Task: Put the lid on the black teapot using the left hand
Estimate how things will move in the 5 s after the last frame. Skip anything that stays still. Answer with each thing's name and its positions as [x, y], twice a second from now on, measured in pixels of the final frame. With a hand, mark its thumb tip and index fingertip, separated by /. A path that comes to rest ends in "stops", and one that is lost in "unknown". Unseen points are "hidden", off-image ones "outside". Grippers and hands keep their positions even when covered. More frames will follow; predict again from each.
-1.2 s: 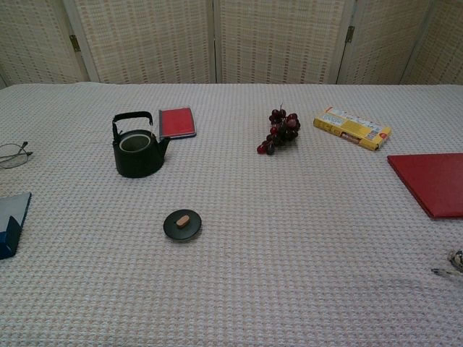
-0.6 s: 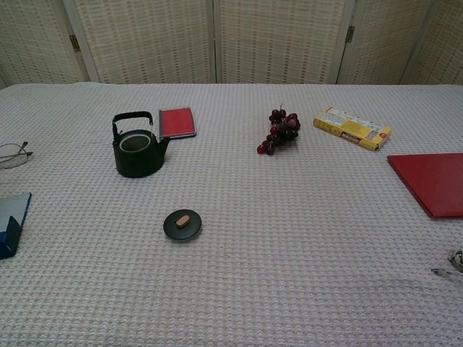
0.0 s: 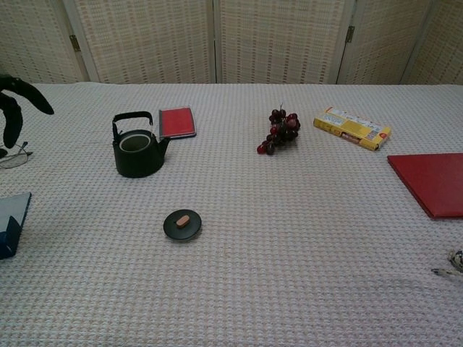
black teapot lid with wooden knob: [182, 225] [182, 225] [182, 225] [182, 225] [181, 225] [173, 211] [152, 155] [141, 136] [135, 139] stops
left robot hand: [6, 153]/[52, 113] [96, 206]/[147, 172] [143, 226]/[196, 189] [157, 236]/[204, 203] [163, 242]/[202, 216] [159, 224]/[191, 203] [142, 170]/[169, 146] [130, 150]/[155, 128] [126, 150]/[150, 127] [120, 146]/[147, 117] [112, 158]/[141, 128]

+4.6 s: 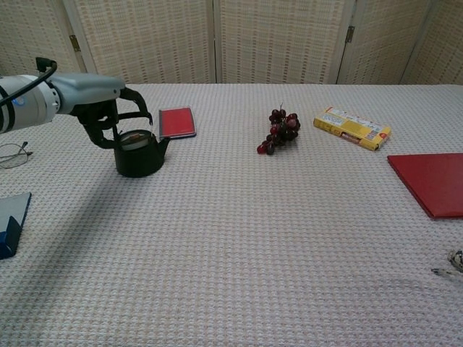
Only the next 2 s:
left robot hand: [119, 145]/[146, 116] [110, 161]/[139, 131] [96, 156]/[125, 123] [82, 134]/[110, 98] outside

